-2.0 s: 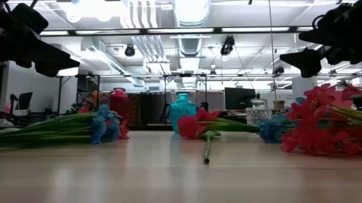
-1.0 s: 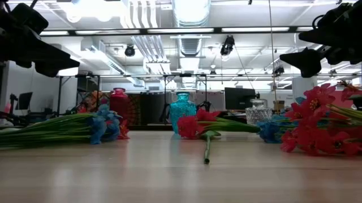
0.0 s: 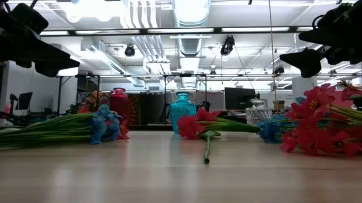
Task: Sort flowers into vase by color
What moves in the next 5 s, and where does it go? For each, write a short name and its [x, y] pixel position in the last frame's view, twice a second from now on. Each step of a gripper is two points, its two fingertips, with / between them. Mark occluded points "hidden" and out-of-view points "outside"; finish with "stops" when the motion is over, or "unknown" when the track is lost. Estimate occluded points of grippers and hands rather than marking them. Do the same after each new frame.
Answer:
robot's left gripper: [77, 64]/[69, 58] [77, 64]/[69, 58] [77, 64]/[69, 58] [81, 45]/[74, 33] [80, 8]/outside [90, 28]/[85, 10] [75, 66]/[79, 53] [53, 94]/[60, 91] [50, 111]/[60, 113] [54, 129]/[61, 135] [56, 134]/[60, 138]
robot's right gripper: [297, 49]/[280, 66] [297, 49]/[280, 66] [297, 49]/[280, 66] [297, 48]/[280, 66] [294, 23]/[278, 47] [286, 18]/[275, 40] [279, 26]/[270, 48] stops

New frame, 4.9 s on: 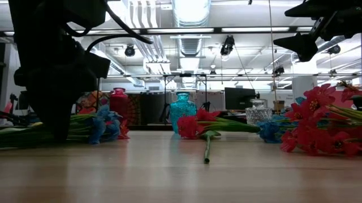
blue flower bouquet: [69, 129] [73, 123] [82, 95] [100, 44] [125, 7] [129, 3] [127, 9] [124, 18] [123, 26] [123, 32] [122, 45]
robot's left gripper: [55, 133]/[60, 138] [58, 134]/[58, 134] [71, 97]/[71, 97] [106, 39]/[106, 39] outside outside [125, 9]/[125, 9] [124, 16]/[124, 16] [123, 27]/[123, 27] [123, 30]/[123, 30] [121, 38]/[124, 36]

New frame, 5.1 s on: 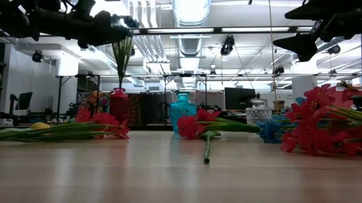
blue flower bouquet: [122, 51] [120, 59] stops
red flower bouquet: [215, 124] [215, 124] [215, 124] [215, 124] [215, 124] [215, 124] [215, 124] [215, 124] [215, 124] [215, 122] [217, 107]
robot's left gripper: [121, 39]/[125, 37] [116, 50]/[122, 48] [105, 59]/[111, 56] [78, 61]/[85, 51] [68, 44]/[64, 26] [71, 37]/[60, 20] [70, 43]/[61, 28] [71, 45]/[60, 32] [73, 43]/[63, 31] stops
robot's right gripper: [279, 29]/[270, 51] [280, 31]/[271, 54] [280, 31]/[271, 54] [279, 29]/[272, 55] [270, 33]/[270, 59] [258, 36]/[259, 63] [242, 70]/[242, 78] [231, 112]/[233, 107] [228, 136]/[230, 128] [225, 134]/[226, 132] [223, 123]/[223, 123]

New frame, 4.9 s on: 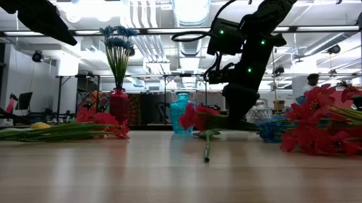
red flower bouquet: [216, 120] [220, 74] [224, 29] [241, 13] [258, 17] [262, 26] [262, 28] [263, 33] [261, 38] [259, 44] [257, 49]
robot's left gripper: [74, 42]/[65, 31] [75, 42]/[66, 31] [75, 42]/[68, 29] [76, 41]/[70, 29] [76, 41]/[70, 29] [79, 39]/[74, 27] stops
robot's right gripper: [225, 130]/[225, 130] [213, 82]/[213, 83] [210, 25]/[211, 25] [237, 10]/[237, 11] [256, 25]/[257, 25] [258, 29]/[258, 29] [257, 31]/[257, 32] [259, 36]/[259, 37] [257, 43]/[258, 44] [253, 51]/[254, 51] [252, 52]/[254, 53]

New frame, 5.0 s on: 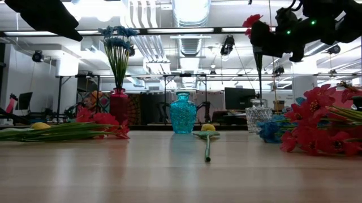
red flower bouquet: [257, 49] [258, 59] [259, 61] [258, 75] stops
robot's left gripper: [80, 38]/[76, 26] [80, 38]/[76, 26] [80, 38]/[76, 26] [80, 38]/[76, 26] [80, 38]/[76, 26] [74, 43]/[69, 28] [42, 60]/[35, 40] outside outside outside/[3, 111] outside
robot's right gripper: [252, 52]/[254, 53] [250, 54]/[257, 57] [250, 55]/[260, 59] [251, 57]/[263, 63] [255, 58]/[268, 64] [260, 59]/[272, 67] [263, 71]/[274, 79] [273, 87]/[285, 94] [275, 84]/[285, 92] stops

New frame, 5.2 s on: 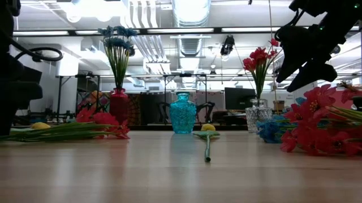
yellow tulip: [18, 131] [18, 131] [18, 131] [21, 131] [27, 129] [33, 122] hidden [37, 0] [111, 2] [158, 7] [182, 9]
robot's left gripper: outside outside outside outside outside [1, 98]/[2, 98] outside outside outside outside outside
robot's right gripper: [276, 83]/[285, 92] [276, 83]/[285, 92] [276, 83]/[285, 92] [276, 83]/[285, 92] [276, 83]/[285, 92] [276, 83]/[285, 92] [276, 82]/[285, 91] [267, 52]/[271, 67] [265, 22]/[263, 41] [243, 2]/[240, 21] outside/[236, 15]

